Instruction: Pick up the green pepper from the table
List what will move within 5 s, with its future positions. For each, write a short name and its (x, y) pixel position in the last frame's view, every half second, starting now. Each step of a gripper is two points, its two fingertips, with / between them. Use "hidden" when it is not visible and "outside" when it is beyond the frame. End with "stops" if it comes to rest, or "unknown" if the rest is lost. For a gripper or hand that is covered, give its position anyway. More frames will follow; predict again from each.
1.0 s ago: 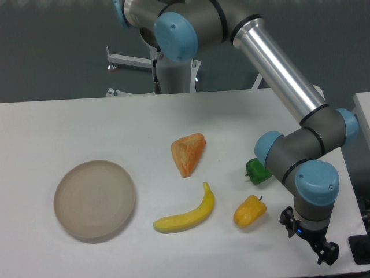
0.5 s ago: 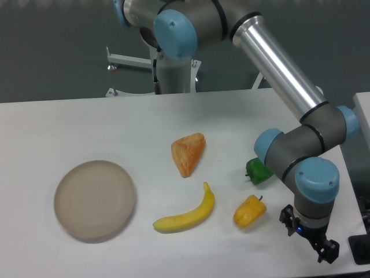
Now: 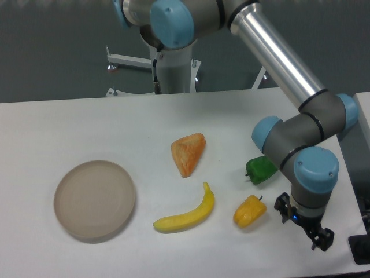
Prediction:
green pepper: (261, 170) (261, 170) (261, 170) (261, 170) (261, 170) (261, 170) (261, 170) (261, 170) (261, 170) (261, 170) (272, 173)
gripper: (316, 247)/(288, 222) (293, 213)/(268, 189) (281, 181)/(260, 157) (279, 172)/(259, 148) (278, 173)/(258, 150) (277, 176)/(257, 152) (276, 176)/(257, 153) (272, 177)/(253, 154) (271, 178)/(252, 155) (267, 175)/(255, 160) (278, 178)/(267, 165)

